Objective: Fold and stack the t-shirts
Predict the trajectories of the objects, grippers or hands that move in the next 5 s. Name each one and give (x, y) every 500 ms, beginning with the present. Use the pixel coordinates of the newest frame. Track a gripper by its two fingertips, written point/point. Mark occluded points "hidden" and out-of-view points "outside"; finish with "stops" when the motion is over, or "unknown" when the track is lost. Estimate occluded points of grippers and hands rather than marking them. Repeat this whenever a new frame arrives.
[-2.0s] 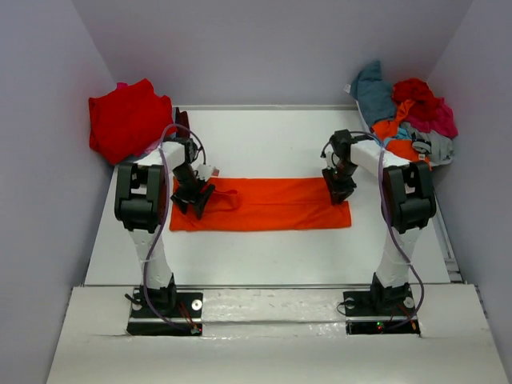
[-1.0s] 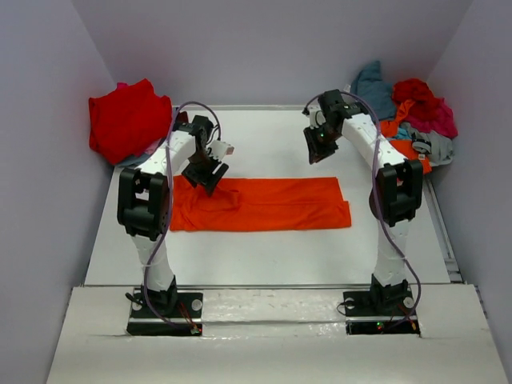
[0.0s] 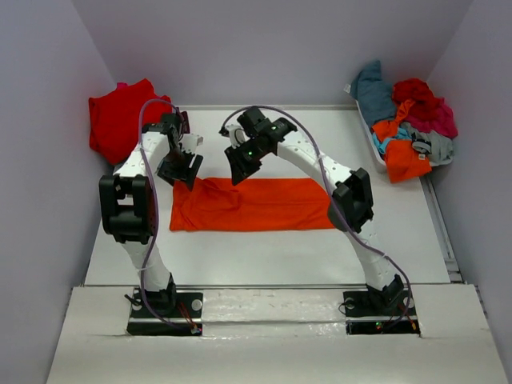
robot's left gripper: (174, 185)/(192, 190) (173, 184)/(191, 189) (173, 185)/(190, 190) (173, 186)/(190, 191) (173, 186)/(191, 191) (175, 187)/(192, 192) (193, 191)/(208, 200) (201, 203)/(214, 211) (196, 209)/(211, 215) (189, 203)/(204, 208) (189, 184)/(204, 190)
robot's right gripper: (234, 183)/(237, 181) (231, 193)/(234, 190) (231, 196)/(234, 193) (233, 196)/(236, 193) (245, 208)/(245, 208) (241, 203)/(253, 192) (251, 194)/(263, 183) (287, 195)/(300, 188) (292, 198)/(305, 192) (297, 189)/(311, 183) (312, 190)/(326, 181)

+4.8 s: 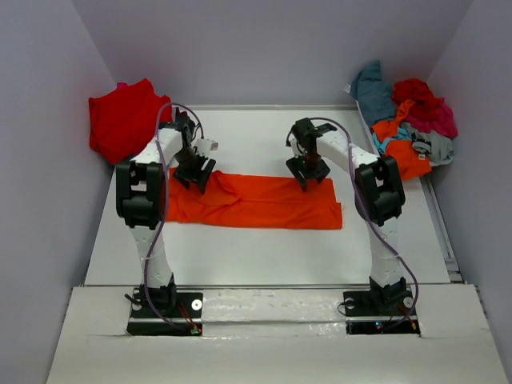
orange t-shirt: (251, 201) (251, 201) (251, 201) (251, 201) (252, 201) (253, 201) (265, 199) (279, 200) (284, 206) (289, 206) (288, 203)
robot's left gripper: (189, 188)/(204, 193) (189, 185)/(204, 191) (187, 198)/(202, 203) (184, 194)/(200, 200) (185, 193)/(201, 198) (185, 196)/(201, 200) (193, 178)/(209, 184) (222, 165)/(235, 174) (237, 159)/(250, 170) (237, 144)/(253, 157) (240, 138)/(257, 152)
robot's right gripper: (306, 190)/(320, 182) (310, 188)/(325, 179) (309, 189)/(323, 182) (307, 197)/(319, 191) (312, 209)/(321, 204) (315, 211)/(322, 207) (319, 219)/(326, 214) (314, 233)/(320, 228) (302, 247)/(306, 241) (299, 255)/(303, 248) (297, 252)/(301, 244)

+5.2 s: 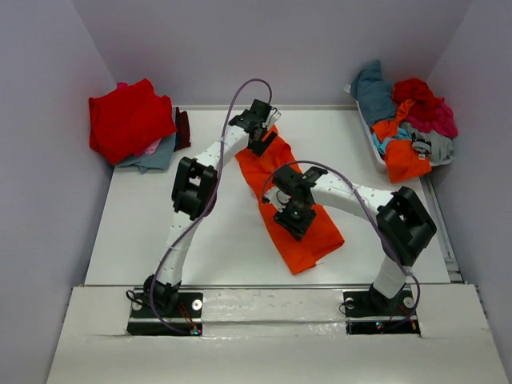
orange t-shirt: (288, 201) (288, 201) (288, 200) (288, 200) (288, 199) (285, 194) (282, 189) stops
robot's left gripper: (238, 137)/(255, 151) (238, 128)/(258, 142) (241, 163)/(258, 176) (242, 162)/(258, 175) (240, 158)/(256, 172) (237, 154)/(253, 168) (239, 151)/(256, 165) (242, 146)/(258, 161) (243, 150)/(259, 165) (240, 160)/(256, 174) (240, 203)/(251, 216)
robot's right gripper: (298, 240)/(303, 231) (307, 225)/(314, 217) (308, 225)/(315, 217) (310, 229)/(316, 221) (310, 239)/(315, 231) (296, 239)/(300, 231) (292, 235)/(296, 227) (293, 234)/(297, 226) (299, 231)/(305, 223) (309, 215)/(317, 209) (313, 214)/(322, 209)

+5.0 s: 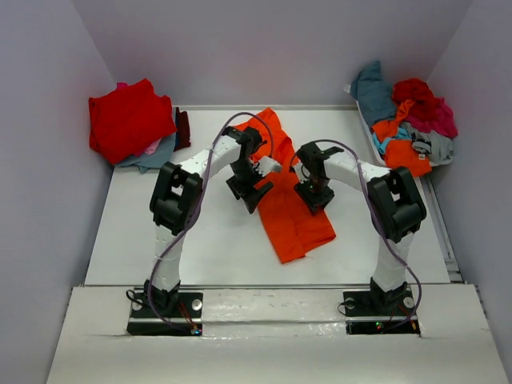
robot's left gripper: (241, 199)/(252, 212) (244, 209)/(253, 224) (254, 207)/(261, 222) (264, 205)/(269, 223) (278, 204)/(278, 225) (283, 203)/(282, 224) (287, 192)/(288, 215) (291, 195)/(300, 217) (305, 220)/(315, 237) (306, 229)/(315, 245) (292, 232)/(301, 248)
robot's right gripper: (313, 215)/(321, 209) (314, 214)/(322, 208) (315, 198)/(323, 193) (306, 156)/(315, 153) (297, 151)/(306, 148) (289, 146)/(298, 144) (290, 154)/(299, 152) (291, 151)/(300, 149) (286, 144)/(295, 141) (279, 156)/(288, 153) (283, 156)/(292, 153)

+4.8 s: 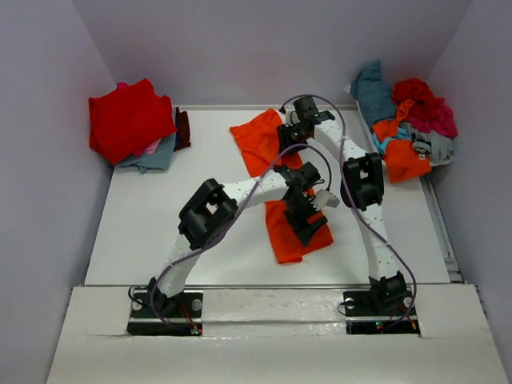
robot's left gripper: (298, 231)/(307, 246) (285, 236)/(293, 252) (281, 249)/(285, 267) (291, 232)/(295, 253) (278, 187)/(288, 205) (257, 164)/(270, 177) (253, 162)/(267, 174) (249, 155)/(264, 168) (243, 153)/(258, 167) (255, 163)/(269, 176) (255, 162)/(268, 175)
robot's right gripper: (281, 156)/(290, 153) (288, 158)/(297, 155) (294, 158)/(303, 156) (295, 154)/(307, 151) (298, 162)/(312, 157) (310, 188)/(324, 183) (310, 200)/(322, 196) (299, 210)/(309, 205) (296, 215)/(306, 209) (296, 216)/(305, 210) (296, 222)/(305, 216)

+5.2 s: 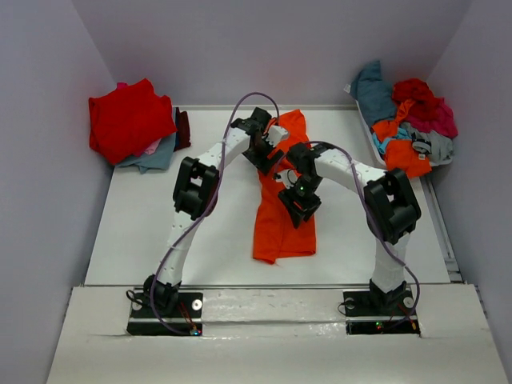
orange t-shirt: (286, 188) (278, 183) (271, 179) stops
robot's left gripper: (252, 161)/(265, 174) (244, 154)/(258, 168) (235, 150)/(250, 163) (234, 150)/(250, 163) stops
robot's right gripper: (296, 227)/(305, 221) (301, 236)/(309, 230) (300, 234)/(309, 228) (292, 224)/(300, 217) (286, 238)/(293, 230) (287, 240)/(294, 232) (284, 244)/(290, 236) (286, 245)/(291, 236) (287, 244)/(290, 240) (299, 248)/(300, 245) (304, 249)/(306, 246)

